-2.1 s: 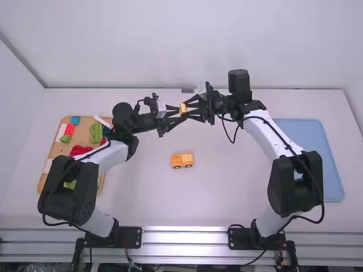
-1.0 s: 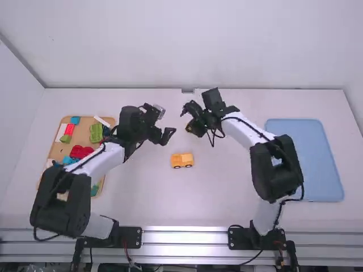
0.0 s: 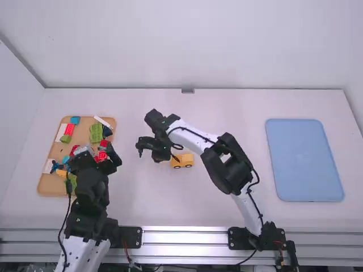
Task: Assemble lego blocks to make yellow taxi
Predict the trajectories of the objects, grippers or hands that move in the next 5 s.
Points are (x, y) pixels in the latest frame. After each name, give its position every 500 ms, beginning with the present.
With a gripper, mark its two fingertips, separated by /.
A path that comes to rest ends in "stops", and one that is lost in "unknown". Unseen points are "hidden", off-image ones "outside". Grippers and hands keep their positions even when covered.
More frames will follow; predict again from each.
robot's left gripper: (84, 154)/(109, 143) (86, 154)/(111, 144) (88, 155)/(113, 145) (102, 147)/(127, 144) (133, 134)/(152, 142) (129, 136)/(149, 137) (137, 136)/(153, 150) (158, 148)/(162, 170) (163, 151)/(165, 171) (160, 155)/(162, 171) (160, 156)/(163, 170)
robot's right gripper: (157, 160)/(157, 154) (156, 166)/(156, 157) (155, 162)/(158, 142) (161, 131)/(169, 114) (172, 120)/(183, 105) (185, 115)/(200, 97) (194, 126)/(210, 111) (188, 138)/(196, 117) (187, 140)/(195, 119) (184, 138)/(193, 118) (186, 136)/(196, 116)

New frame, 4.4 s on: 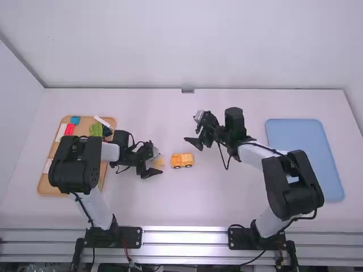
small yellow brick: (159, 162) (159, 162) (159, 162) (159, 162) (162, 159) (168, 158) (174, 158) (175, 157) stops
robot's left gripper: (160, 154)/(162, 172) (160, 156)/(162, 170) (160, 159)/(163, 170) (160, 162)/(161, 167) (160, 156)/(162, 162) (173, 156)/(174, 163) (175, 156)/(176, 162) (174, 154)/(175, 160) (175, 153)/(176, 159) (176, 155)/(176, 161) (177, 155)/(177, 161)
robot's right gripper: (185, 138)/(194, 118) (187, 136)/(197, 116) (183, 138)/(192, 118) (183, 135)/(194, 116) (189, 150)/(195, 129) (188, 161)/(189, 139) (186, 168)/(185, 147) (185, 170)/(185, 150) (181, 171)/(180, 150) (180, 170)/(179, 149) (181, 166)/(181, 153)

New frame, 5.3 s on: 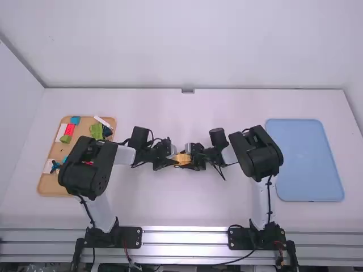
robot's left gripper: (178, 156)/(179, 162) (178, 156)/(178, 162) (178, 155)/(179, 161) (178, 156)/(178, 162) (178, 155)/(178, 161) (178, 154)/(179, 164) (178, 154)/(178, 160) (178, 149)/(180, 162) (174, 149)/(174, 154) (179, 158)/(179, 158) (179, 158)/(179, 158)

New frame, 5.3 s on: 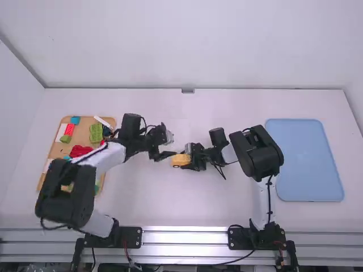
robot's left gripper: (172, 133)/(176, 152) (143, 122)/(156, 142) (124, 127)/(145, 133) (105, 138)/(127, 130) (71, 165)/(90, 144) (44, 191)/(54, 163) (55, 184)/(66, 162) (60, 180)/(69, 165) (63, 180)/(69, 170) (63, 184)/(70, 173) (64, 184)/(69, 175)
robot's right gripper: (182, 166)/(181, 154) (192, 164)/(193, 145) (209, 149)/(210, 127) (180, 130)/(182, 107) (166, 127)/(169, 104) (165, 125)/(169, 102) stops

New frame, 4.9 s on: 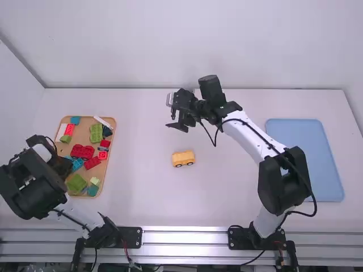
curved yellow brick: hidden hidden hidden hidden hidden hidden (137, 117) (153, 118) (168, 120) (177, 120) (182, 120)
robot's left gripper: (63, 183)/(68, 174) (65, 184)/(69, 177) (63, 181)/(71, 172) (65, 179)/(70, 174) (67, 181)/(70, 177) (71, 143)/(75, 140) (153, 122)/(157, 125) (165, 126)/(169, 129) (172, 121)/(176, 123) (181, 124)/(184, 126) (180, 122)/(184, 124)
robot's right gripper: (167, 124)/(170, 99) (167, 124)/(170, 99) (167, 124)/(170, 100) (167, 124)/(170, 100) (167, 124)/(171, 100) (168, 116)/(177, 94) (178, 118)/(190, 101) (183, 127)/(187, 111) (179, 123)/(185, 110) (176, 120)/(184, 110) (177, 122)/(184, 114)

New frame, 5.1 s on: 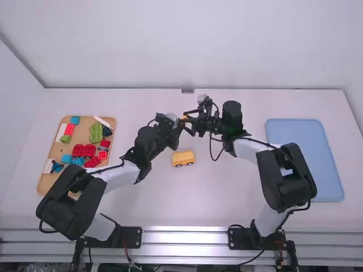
curved yellow brick: (183, 120) (183, 120) (183, 123) (185, 126) (187, 129) (189, 132) (190, 134) (188, 136) (179, 146) (169, 156) (162, 163)
robot's left gripper: (180, 122)/(183, 124) (180, 122)/(184, 125) (179, 122)/(183, 124) (172, 120)/(191, 130) (183, 126)/(195, 141) (192, 130)/(196, 150) (193, 135)/(194, 143) (191, 137)/(193, 143) (160, 153)/(164, 157) (155, 161)/(157, 167) (157, 163)/(158, 168)
robot's right gripper: (177, 122)/(183, 114) (175, 122)/(179, 117) (176, 120)/(179, 117) (186, 118)/(189, 114) (192, 126)/(193, 121) (193, 131)/(192, 125) (187, 136)/(186, 130) (187, 140)/(185, 121) (197, 124)/(210, 112) (201, 130)/(214, 117) (199, 131)/(212, 117)

